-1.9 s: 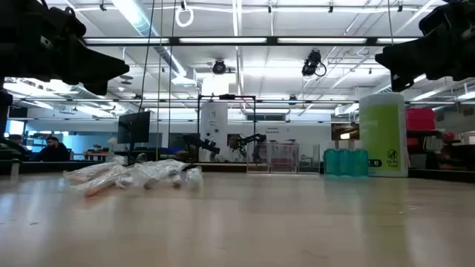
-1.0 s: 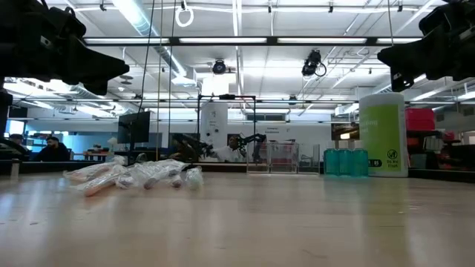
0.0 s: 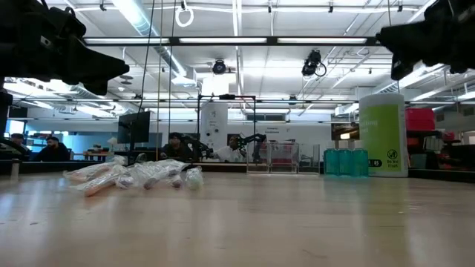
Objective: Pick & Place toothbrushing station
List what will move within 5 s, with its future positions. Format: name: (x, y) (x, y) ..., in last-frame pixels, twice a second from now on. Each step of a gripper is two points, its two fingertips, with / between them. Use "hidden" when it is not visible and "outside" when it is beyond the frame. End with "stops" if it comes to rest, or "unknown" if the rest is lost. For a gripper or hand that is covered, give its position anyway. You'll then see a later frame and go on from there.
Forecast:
wrapped green toothbrush: (190, 176) (190, 176) (190, 176) (190, 176) (191, 176) (193, 175) (194, 175) (208, 167) (243, 133) (252, 104) (258, 122)
wrapped purple toothbrush: (158, 174) (158, 174) (158, 174) (158, 174) (158, 174) (158, 174) (158, 174) (149, 174) stops
wrapped dark toothbrush: (175, 179) (175, 179) (175, 179) (175, 179) (175, 179) (174, 179) (174, 179) (165, 179) stops
robot's left gripper: (127, 68)/(122, 64) (127, 70)/(123, 62) (128, 50)/(123, 41) (128, 55)/(123, 46) (135, 66)/(132, 58) (141, 79)/(138, 71) (142, 82)/(139, 75) stops
robot's right gripper: (382, 28)/(377, 34) (371, 14)/(368, 21) (299, 48)/(299, 55) (202, 110)/(213, 122) (177, 157)/(191, 163) (187, 172)/(202, 178) (191, 178)/(199, 181) (199, 171)/(200, 171) (239, 117)/(239, 117) (252, 94)/(252, 94) (257, 108)/(258, 108)

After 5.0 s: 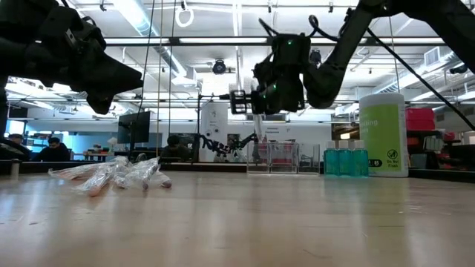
wrapped green toothbrush: (258, 122) (258, 128) (259, 134) (258, 139) (256, 142) stops
robot's left gripper: (142, 84)/(140, 76) (142, 83)/(140, 76) (142, 83)/(140, 75) (142, 83)/(140, 75) (142, 83)/(140, 76) (142, 83)/(140, 76) (142, 89)/(140, 82) (89, 141)/(92, 136) (87, 155)/(96, 151) (104, 164)/(114, 162) (111, 167)/(114, 167)
robot's right gripper: (257, 108)/(258, 108) (257, 116)/(258, 116) (258, 107)/(258, 107) (255, 116)/(255, 116) (255, 127)/(260, 127) (247, 112)/(257, 110) (245, 74)/(253, 73) (288, 68)/(290, 68) (283, 74)/(283, 74) (280, 73)/(283, 73) (277, 72)/(282, 72)

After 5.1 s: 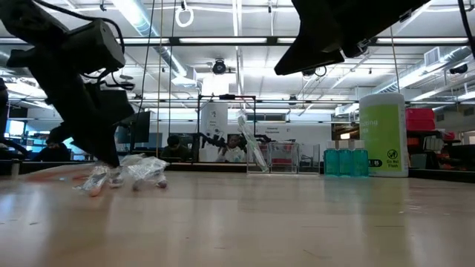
wrapped orange toothbrush: (83, 169) (98, 142) (156, 88) (212, 69) (247, 59) (255, 62) (266, 60) (274, 47) (278, 42) (279, 43) (279, 53)
robot's left gripper: (114, 165)/(116, 165) (128, 138)/(129, 138) (185, 79)/(185, 77) (254, 34)/(255, 32) (258, 36)/(258, 35) (258, 36)/(258, 34) (241, 44)/(243, 33) (234, 72)/(241, 74) (267, 60)/(282, 69) (268, 65)/(273, 68) (274, 77)/(276, 79)
robot's right gripper: (277, 72)/(282, 72) (275, 76)/(278, 76) (280, 113)/(283, 115) (263, 71)/(271, 86) (240, 55)/(254, 66) (246, 69)/(248, 70) (257, 66)/(258, 66) (267, 45)/(269, 46) (265, 44)/(266, 45) (263, 43)/(265, 45) (256, 34)/(264, 42)

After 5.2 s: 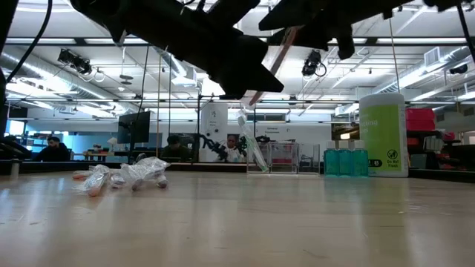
wrapped orange toothbrush: (279, 56) (279, 43) (280, 32) (281, 31) (288, 46) (291, 67) (281, 71) (280, 107) (279, 133) (280, 140) (281, 141)
robot's left gripper: (277, 83)/(280, 84) (285, 80)/(285, 78) (294, 46)/(292, 42) (294, 48)/(292, 43) (290, 70)/(287, 64) (218, 94)/(219, 105) (204, 110)/(210, 119) (207, 108)/(212, 114) stops
robot's right gripper: (260, 28)/(271, 41) (293, 46)/(295, 65) (303, 22)/(304, 40) outside (292, 9)/(293, 13) (284, 67)/(286, 69) (279, 64)/(281, 65) (277, 106)/(280, 106) (277, 130)/(280, 131) (274, 129)/(287, 131) (274, 91)/(287, 94)

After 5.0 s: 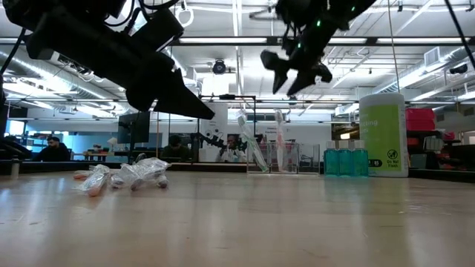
wrapped gray toothbrush: (119, 177) (119, 177) (119, 177) (119, 177) (119, 178) (104, 174) (139, 141) (208, 71) (237, 46) (254, 61) (270, 83)
wrapped orange toothbrush: (96, 181) (96, 181) (96, 181) (96, 181) (96, 181) (27, 173) (8, 171) stops
wrapped dark toothbrush: (160, 179) (160, 179) (160, 179) (160, 179) (160, 179) (170, 179) stops
robot's left gripper: (207, 109)/(212, 114) (158, 98)/(163, 93) (127, 136)/(137, 130) (108, 169)/(124, 165) (121, 177)/(133, 175) (133, 174)/(133, 174) (163, 142)/(163, 142) (229, 46)/(229, 46) (251, 17)/(251, 17) (251, 12)/(251, 12) (248, 17)/(249, 14)
robot's right gripper: (274, 91)/(287, 94) (252, 84)/(264, 86) (249, 123)/(261, 121) (248, 113)/(259, 112) (250, 111)/(260, 109) (252, 112)/(263, 110) (258, 129)/(265, 127) (241, 99)/(250, 110) (238, 30)/(248, 57) (229, 33)/(234, 43) (241, 66)/(242, 68)

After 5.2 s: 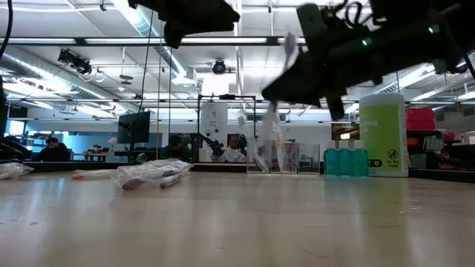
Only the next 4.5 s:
wrapped gray toothbrush: (278, 93) (317, 84) (311, 79) (304, 107) (298, 138) (295, 143) stops
robot's left gripper: (233, 27)/(237, 18) (206, 77)/(209, 70) (195, 82)/(197, 74) (195, 82)/(197, 73) (195, 82)/(197, 73) (195, 82)/(197, 73) (195, 82)/(197, 73) (194, 80)/(196, 71) (171, 64)/(167, 55) (36, 159)/(23, 144)
robot's right gripper: (264, 97)/(265, 98) (308, 88)/(308, 89) (305, 80)/(306, 80) (290, 123)/(292, 123) (292, 133)/(294, 133) (294, 128)/(303, 129) (288, 89)/(296, 93) (268, 70)/(271, 74) (255, 108)/(256, 110) (240, 106)/(241, 109)

